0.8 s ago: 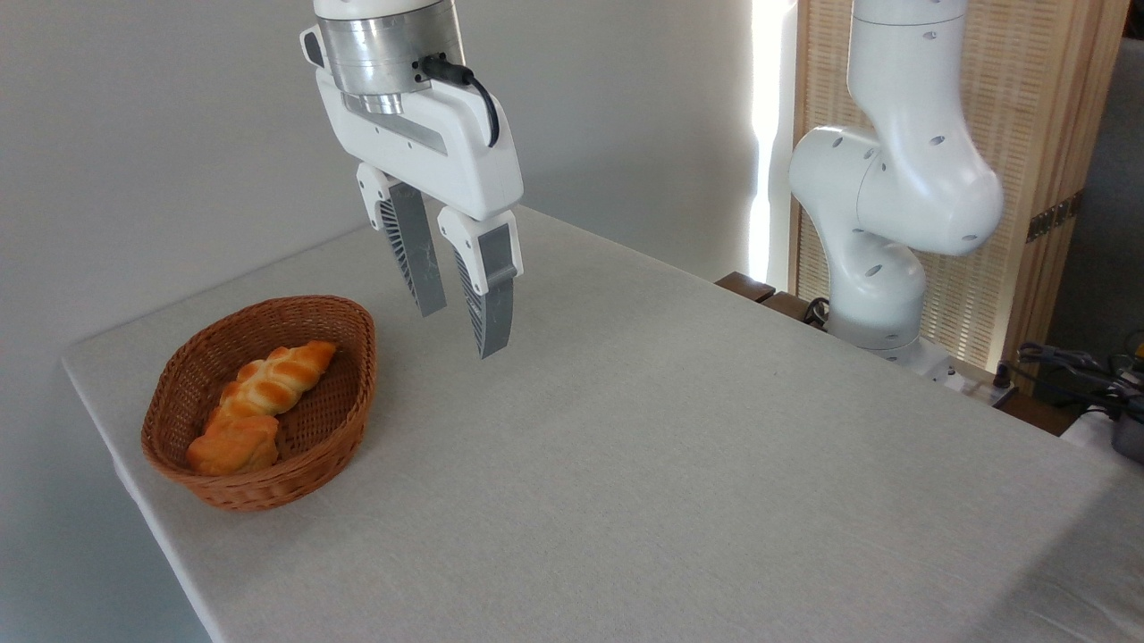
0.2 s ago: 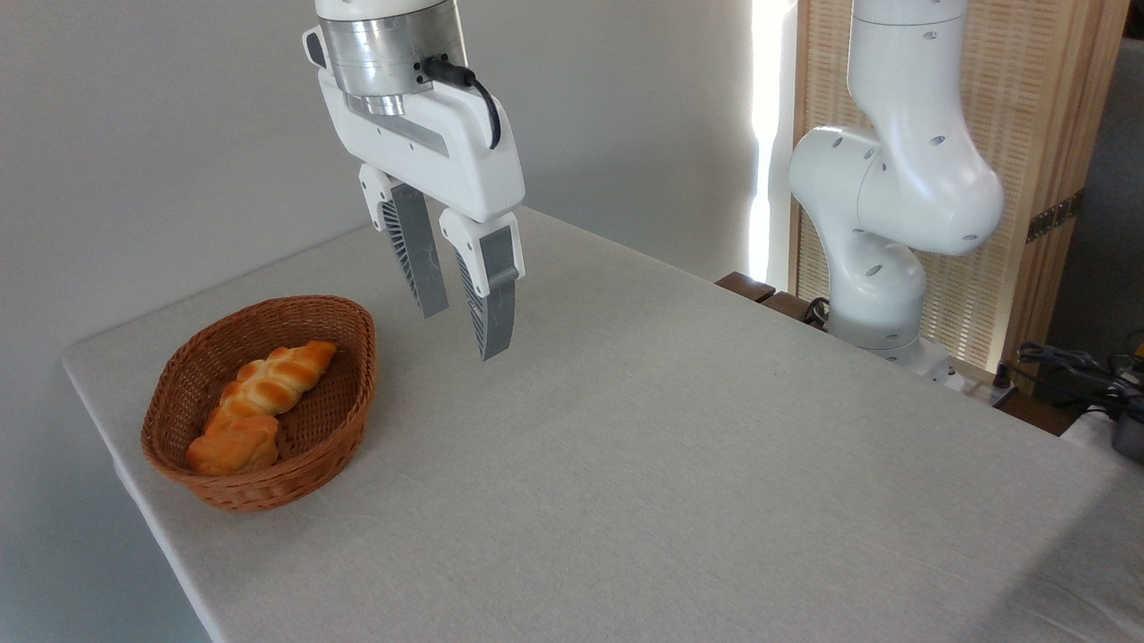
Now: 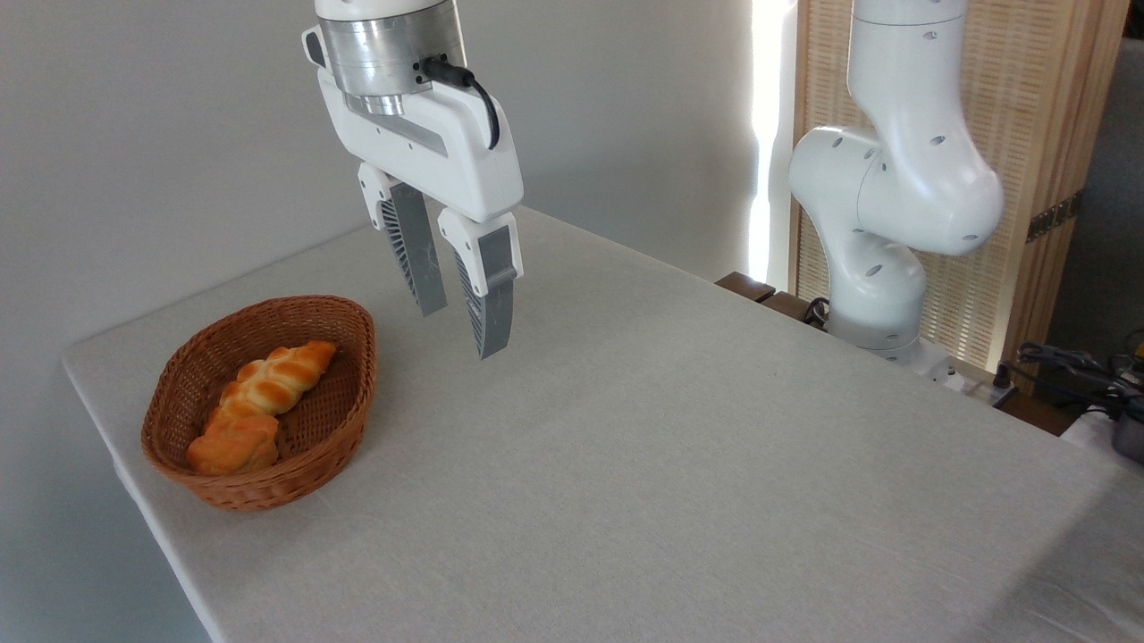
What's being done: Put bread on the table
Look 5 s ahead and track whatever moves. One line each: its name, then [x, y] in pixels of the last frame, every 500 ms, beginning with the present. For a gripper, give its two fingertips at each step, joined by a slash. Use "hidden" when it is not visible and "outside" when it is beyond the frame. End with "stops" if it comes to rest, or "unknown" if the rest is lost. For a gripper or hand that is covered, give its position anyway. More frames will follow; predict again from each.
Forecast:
round orange bread bun: [234, 446] [234, 446] [234, 446] [226, 444] [219, 442] [212, 439] [238, 388] [374, 357] [467, 416] [477, 427] [486, 432]
robot gripper: [431, 311]/[490, 355] [386, 303]/[439, 352] [265, 321]/[304, 379] [247, 373]/[273, 430] [233, 419]/[248, 475] [228, 428]/[238, 473] [252, 377]/[267, 416] [384, 343]/[399, 373] [488, 395]/[484, 438] [490, 393]/[479, 445] [414, 344]/[438, 392]

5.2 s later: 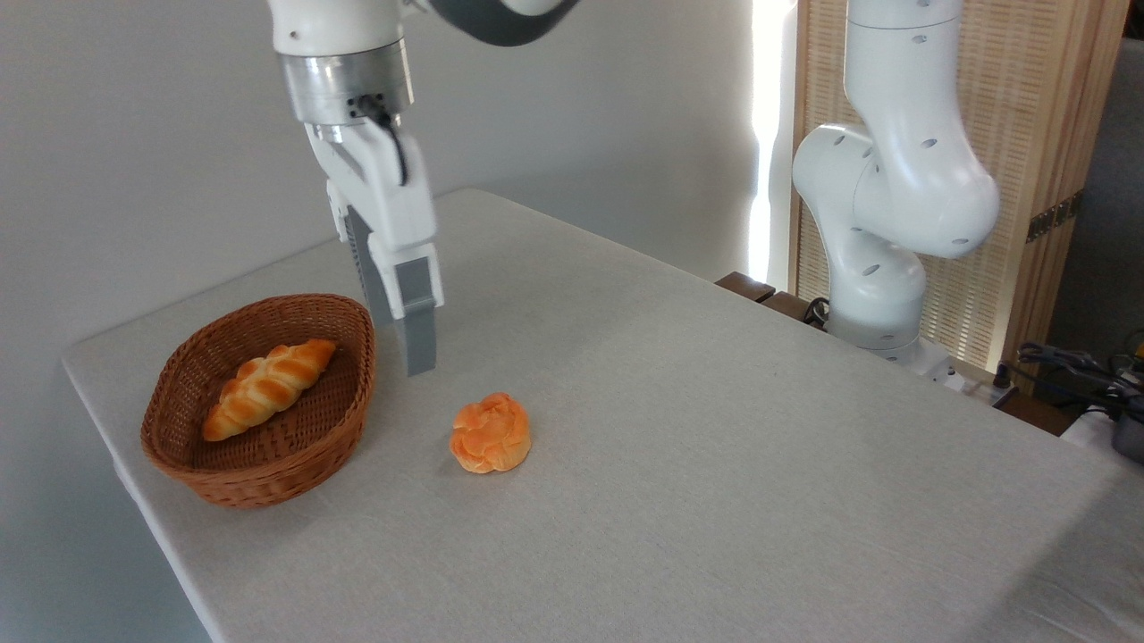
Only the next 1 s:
robot gripper: [384, 325]/[422, 372] [411, 289]/[470, 339] [413, 295]/[468, 341]

